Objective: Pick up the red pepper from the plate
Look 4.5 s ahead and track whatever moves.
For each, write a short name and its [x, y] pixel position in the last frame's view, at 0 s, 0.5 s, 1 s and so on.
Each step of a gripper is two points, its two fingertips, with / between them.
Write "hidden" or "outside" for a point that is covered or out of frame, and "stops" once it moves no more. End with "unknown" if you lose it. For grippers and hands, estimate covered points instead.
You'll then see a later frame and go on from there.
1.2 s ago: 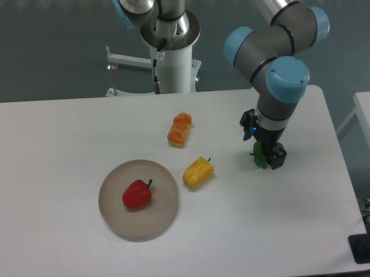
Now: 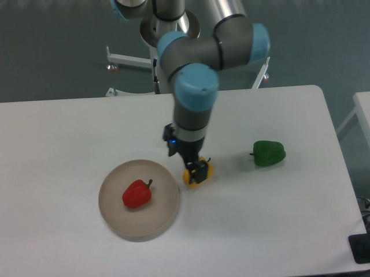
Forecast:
red bell pepper: [137, 194] [137, 194] [137, 194] [138, 193] [139, 192] [161, 181] [199, 162] [238, 143] [249, 143] [249, 145]
robot gripper: [199, 181]/[182, 162] [164, 196]/[147, 176] [146, 205]/[129, 185] [146, 205]/[131, 187] [146, 204]/[133, 188] [169, 193]/[156, 178] [211, 174]/[197, 159] [253, 154]/[238, 140] [264, 155]/[249, 140] [264, 157]/[249, 142]

